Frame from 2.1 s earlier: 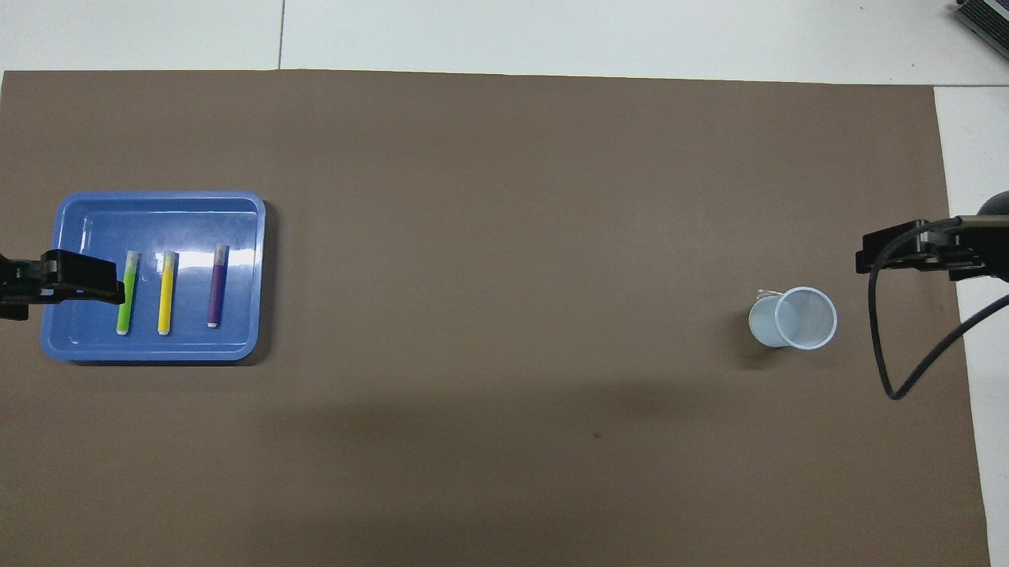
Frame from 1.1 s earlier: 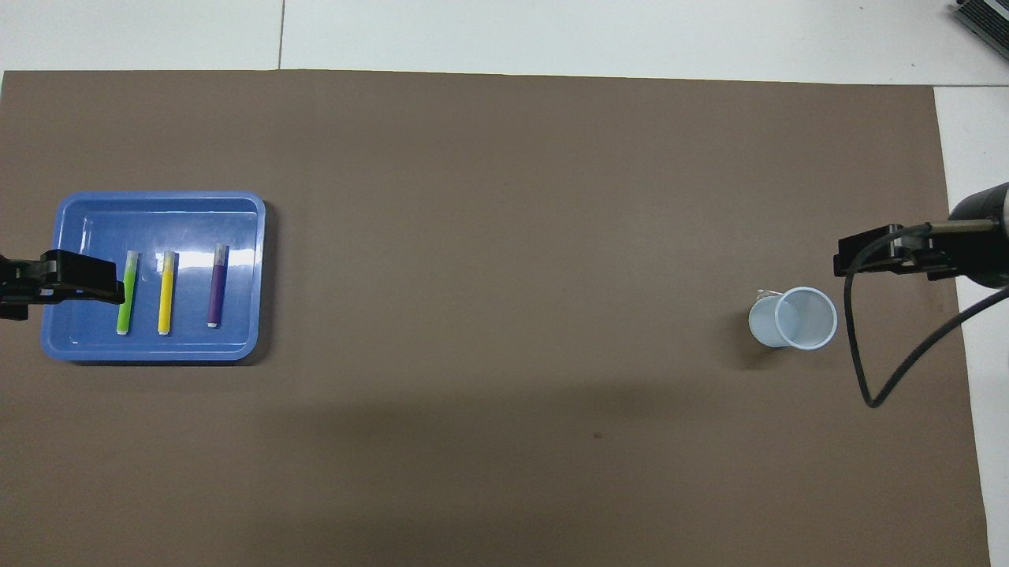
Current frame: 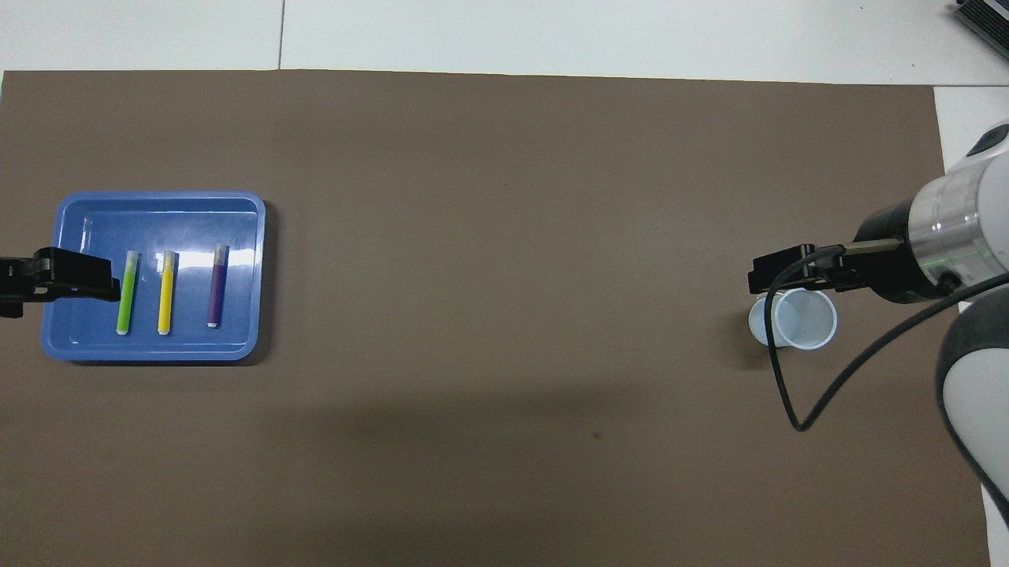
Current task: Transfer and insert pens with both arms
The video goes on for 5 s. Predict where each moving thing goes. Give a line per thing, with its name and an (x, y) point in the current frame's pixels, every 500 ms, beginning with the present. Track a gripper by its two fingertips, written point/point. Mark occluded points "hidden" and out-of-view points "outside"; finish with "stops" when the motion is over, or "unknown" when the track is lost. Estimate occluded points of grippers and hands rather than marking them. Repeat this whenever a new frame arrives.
robot's left gripper: (109, 290)/(17, 306) (109, 290)/(17, 306) (109, 290)/(17, 306) (117, 296)/(26, 312) (148, 308)/(66, 322) (185, 313)/(112, 325) (210, 296)/(149, 302) (210, 285)/(155, 290) (227, 275)/(171, 281) (239, 271)/(191, 275) (235, 271)/(199, 275)
robot's right gripper: (832, 282)/(753, 283) (783, 284)/(712, 283) (724, 287)/(658, 276) (678, 282)/(614, 269) (634, 273)/(573, 258) (626, 276)/(565, 261) stops

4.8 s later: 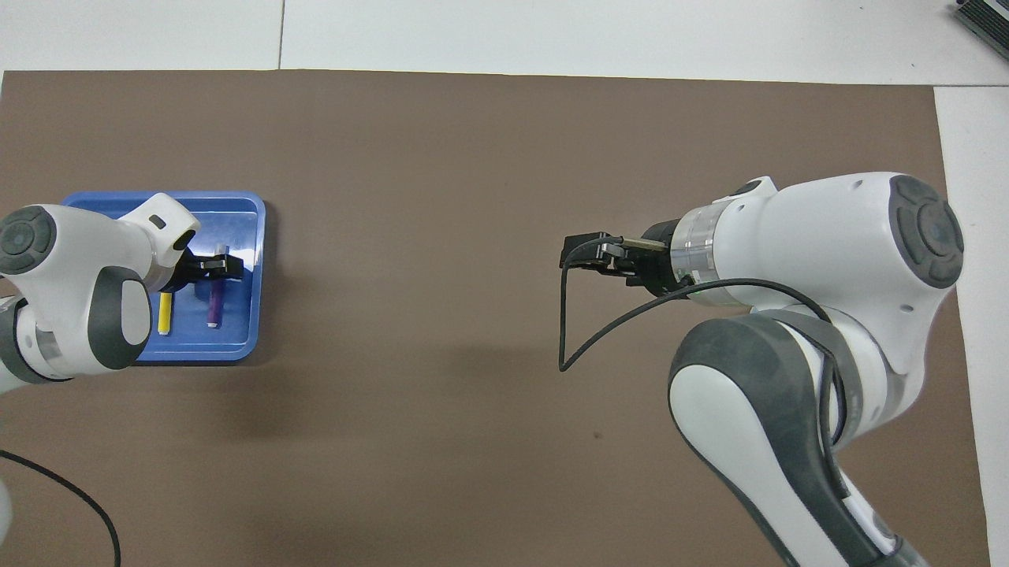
purple pen: (218, 285) (216, 285) (216, 285) (214, 277) (221, 269) (240, 253) (269, 254) (282, 267) (302, 288) (309, 297) (312, 300)
robot's left gripper: (238, 271)/(195, 275) (220, 270)/(210, 271) (219, 271)/(210, 272) (197, 261)/(187, 264) (218, 249)/(209, 257) (240, 241)/(235, 254) (269, 246)/(268, 260) (288, 262)/(287, 276) (303, 283)/(301, 297) (308, 289)/(307, 304) (308, 291)/(306, 305)
robot's right gripper: (626, 277)/(565, 260) (625, 277)/(564, 260) (623, 278)/(561, 262) (623, 278)/(561, 262) (606, 282)/(547, 263) (564, 281)/(505, 256) (469, 292)/(407, 261) (372, 334)/(296, 313) (355, 302)/(288, 279) (341, 289)/(301, 276) (343, 290)/(304, 277)

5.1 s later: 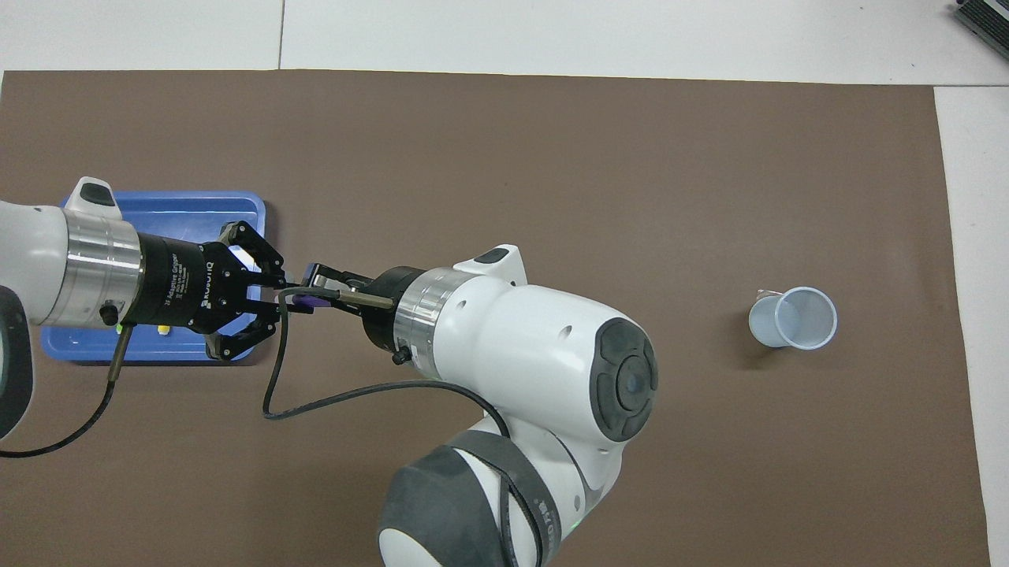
purple pen: (312, 301) (312, 301) (312, 301) (314, 303) (322, 304) (394, 309) (493, 323) (646, 322) (804, 319) (814, 319) (800, 320)
robot's left gripper: (308, 291)/(306, 306) (307, 292)/(306, 306) (307, 293)/(306, 308) (307, 294)/(305, 309) (306, 282)/(302, 323) (287, 260)/(271, 341) (214, 294)/(167, 341) (148, 308)/(86, 322) (134, 305)/(74, 305) (155, 278)/(106, 279) (168, 269)/(120, 269)
robot's right gripper: (340, 290)/(307, 278) (334, 294)/(303, 284) (331, 296)/(306, 288) (327, 296)/(313, 291) (331, 298)/(317, 294) (389, 301)/(376, 299) (483, 315)/(471, 316) (651, 312)/(640, 317) (832, 304)/(822, 311) (819, 303)/(810, 310) (824, 316)/(807, 327)

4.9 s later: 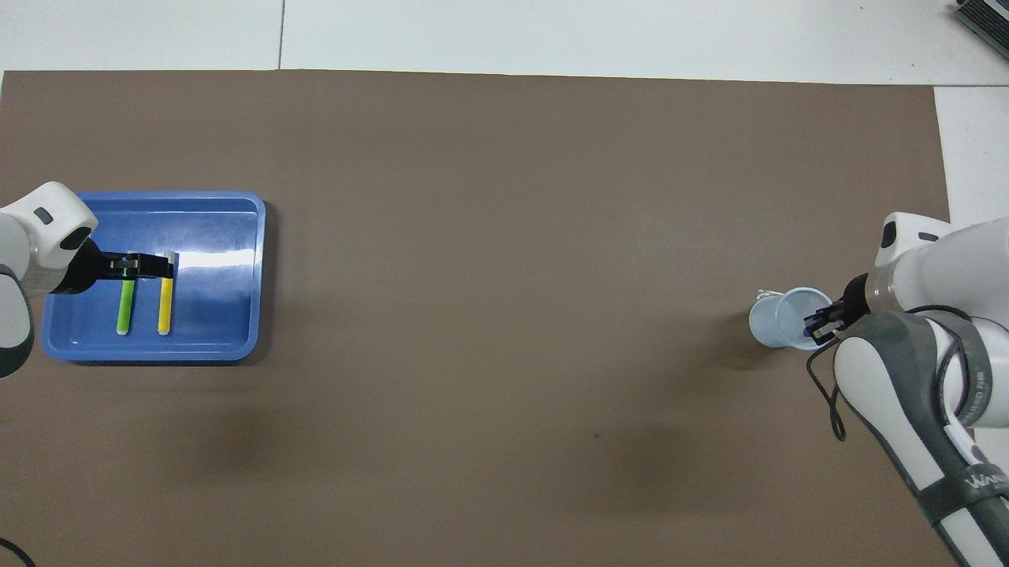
yellow pen: (166, 293) (166, 293) (166, 293) (166, 293) (165, 293) (158, 294) (168, 289) (183, 284) (208, 272) (240, 259) (260, 265)
robot's left gripper: (166, 270)/(118, 271) (172, 265)/(126, 265) (179, 263)/(139, 263) (181, 267)/(147, 267) (176, 267)/(153, 267) (163, 268)/(153, 269) (171, 269)/(161, 272) (180, 255)/(171, 262) (204, 258)/(199, 268) (244, 253)/(241, 265) (265, 261)/(264, 275)
robot's right gripper: (820, 317)/(810, 323) (834, 314)/(803, 334) (799, 307)/(767, 327) (728, 309)/(685, 322) (687, 309)/(633, 309) (623, 303)/(569, 296) (635, 276)/(582, 263) (523, 302)/(464, 275) (481, 311)/(420, 282) (463, 304)/(402, 276) (410, 301)/(346, 269)

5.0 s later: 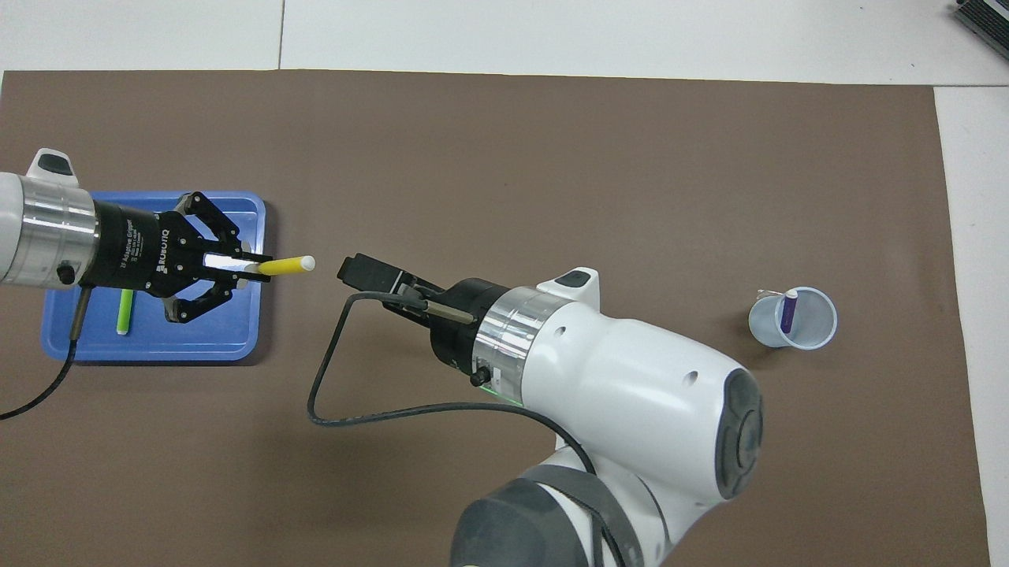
yellow pen: (260, 265) (277, 286) (282, 300) (289, 309) (290, 309) (294, 309) (316, 310) (370, 303) (495, 289) (657, 277) (783, 277)
robot's left gripper: (265, 261)/(264, 275) (276, 284)/(275, 298) (275, 292)/(275, 305) (286, 299)/(285, 313) (285, 300)/(284, 314) (285, 300)/(284, 314) (283, 289)/(281, 326) (277, 272)/(259, 350) (218, 310)/(169, 363) (138, 328)/(72, 349) (110, 317)/(45, 321)
robot's right gripper: (410, 301)/(346, 269) (356, 301)/(291, 273) (336, 307)/(278, 286) (325, 298)/(279, 287) (319, 296)/(286, 289) (310, 293)/(296, 290) (313, 294)/(299, 291) (364, 289)/(351, 289) (492, 269)/(480, 271) (656, 259)/(644, 264) (787, 255)/(778, 263)

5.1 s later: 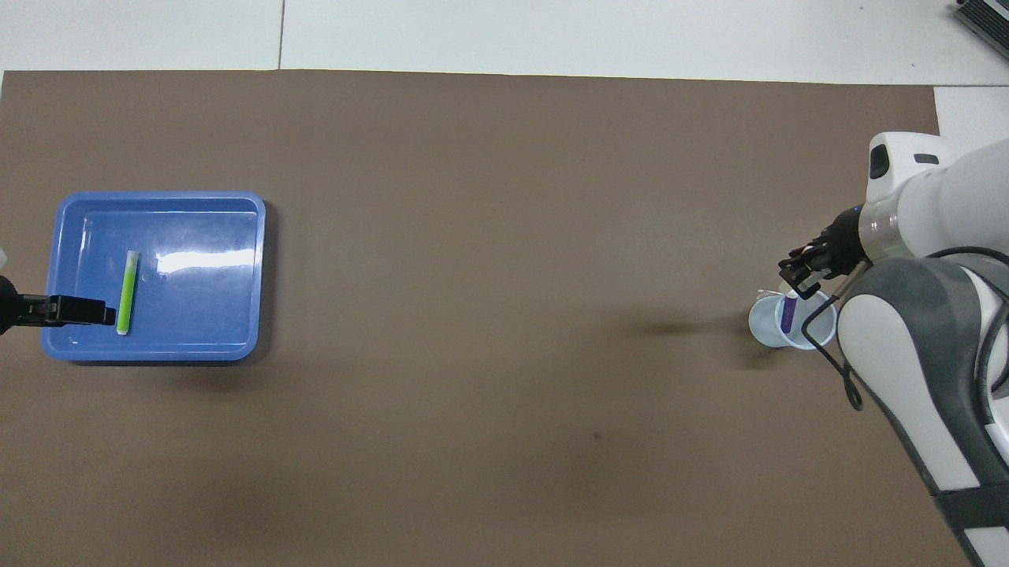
yellow pen: (791, 280) (800, 309) (799, 312) (793, 310) (790, 310) (790, 310) hidden hidden hidden hidden (790, 310)
green pen: (128, 293) (128, 293) (128, 293) (128, 293) (128, 293) (128, 293) (126, 293) (127, 292) (146, 291) (186, 302) (219, 302)
robot's left gripper: (106, 315)/(41, 317) (119, 299)/(59, 295) (138, 286)/(81, 281) (148, 282)/(95, 276) (148, 279)/(99, 273) (143, 281)/(100, 276) (129, 277)/(119, 275) (133, 280)/(123, 279) (152, 270)/(141, 274) (187, 286)/(179, 296) (219, 293)/(215, 307)
robot's right gripper: (794, 260)/(785, 269) (801, 296)/(792, 304) (799, 297)/(790, 305) (797, 293)/(783, 308) (816, 273)/(788, 302) (752, 252)/(718, 276) (644, 261)/(604, 274) (558, 286)/(511, 286) (524, 285)/(464, 271) (501, 281)/(438, 255) (425, 306)/(357, 283)

